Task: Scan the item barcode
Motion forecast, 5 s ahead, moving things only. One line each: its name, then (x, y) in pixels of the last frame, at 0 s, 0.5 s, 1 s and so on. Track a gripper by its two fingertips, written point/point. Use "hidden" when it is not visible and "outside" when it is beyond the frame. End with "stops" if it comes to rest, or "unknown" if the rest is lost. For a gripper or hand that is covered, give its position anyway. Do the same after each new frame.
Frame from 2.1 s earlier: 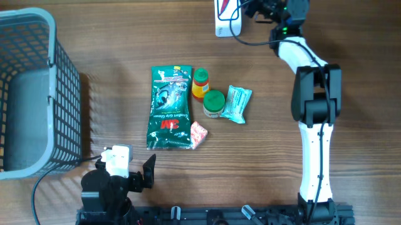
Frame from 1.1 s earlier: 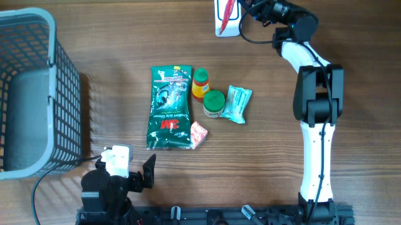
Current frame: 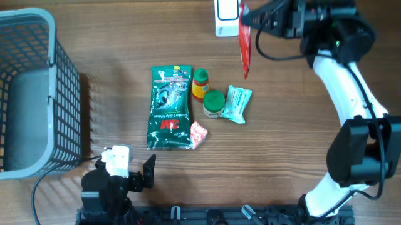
red stick packet: (244, 41) (299, 61) (370, 80) (399, 94) hidden hidden (400, 94) stops
teal wipes packet: (236, 104) (236, 104) (236, 104) (236, 104) (236, 104) (236, 104) (236, 104) (236, 104) (239, 109) (242, 113) (246, 116)
robot's right gripper: (244, 25)/(244, 25) (315, 47)/(315, 47) outside outside outside (284, 63)/(290, 82) (239, 94)/(258, 102) (236, 100)/(250, 105) (237, 102)/(250, 106) (234, 106)/(235, 106) (252, 120)/(253, 121)

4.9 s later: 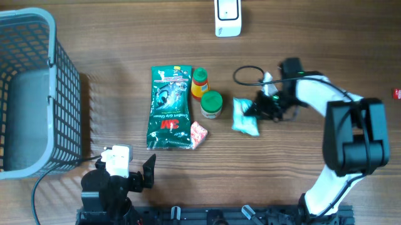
teal wipes packet: (245, 116) (249, 115) (252, 120) (252, 123) (252, 124) (254, 127) (257, 133) (261, 138) (294, 125) (290, 101) (272, 60)
robot's right gripper: (248, 117)/(250, 118) (252, 114)/(253, 116) (253, 123)/(254, 126) (254, 127)/(255, 130) (254, 127)/(254, 129) (254, 126)/(254, 129) (256, 130)/(257, 133) (265, 137)/(266, 140) (305, 123)/(305, 126) (300, 102)/(300, 105) (298, 58)/(297, 61)

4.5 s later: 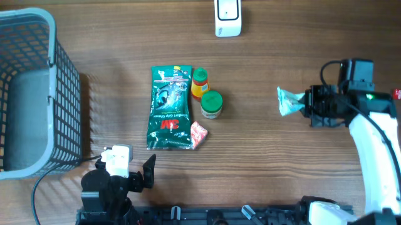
teal wipes packet: (290, 101) (272, 60) (254, 19) (228, 9) (255, 13) (303, 34) (340, 64) (378, 94) (393, 106) stops
robot's right gripper: (300, 102)/(300, 105) (298, 58)/(297, 61) (260, 15)/(260, 17) outside/(236, 0) (244, 8)/(245, 10) (389, 43)/(390, 45) outside (387, 10)/(394, 43) (297, 27)/(314, 54) (238, 77)/(268, 90) (199, 83)/(232, 92)

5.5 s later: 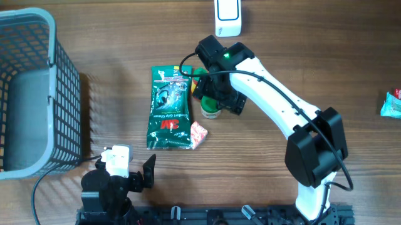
red sauce bottle with yellow label and green cap: (200, 85) (200, 85) (200, 85) (200, 85) (200, 85) (206, 75) (239, 73) (256, 75) (257, 86) (254, 91) (255, 87)
robot's right gripper: (202, 98)/(230, 110) (186, 65)/(219, 67) (190, 64)/(221, 59) (181, 83)/(209, 73) (189, 82)/(205, 76) (196, 63)/(208, 60) (232, 62)/(245, 61) (254, 64)/(267, 66) (250, 70)/(262, 71) (249, 76)/(261, 77) (252, 71)/(266, 74)

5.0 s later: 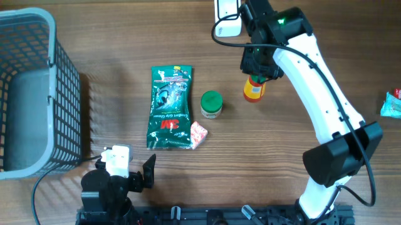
red sauce bottle with yellow label and green cap: (255, 87) (257, 101) (252, 105) (249, 103) (249, 103) (249, 103) (249, 103) (248, 104) (245, 106) (237, 115) (235, 111)
robot's right gripper: (252, 71)/(266, 74) (254, 80)/(267, 82) (250, 90)/(262, 95) (239, 81)/(269, 95) (262, 61)/(295, 82) (238, 86)/(265, 100) (240, 94)/(265, 104) (243, 96)/(258, 102) (242, 101)/(255, 106) (234, 106)/(247, 113) (233, 108)/(246, 114)

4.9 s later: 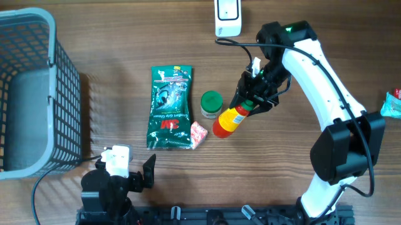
red sauce bottle with yellow label and green cap: (232, 119) (247, 76) (258, 42) hidden hidden hidden (306, 1) (393, 24) hidden (398, 78) (397, 79)
robot's right gripper: (233, 108)/(245, 114) (257, 86)/(269, 93) (261, 24)/(271, 33) outside/(265, 3) outside outside outside (391, 21)/(399, 25) outside (391, 33)/outside outside

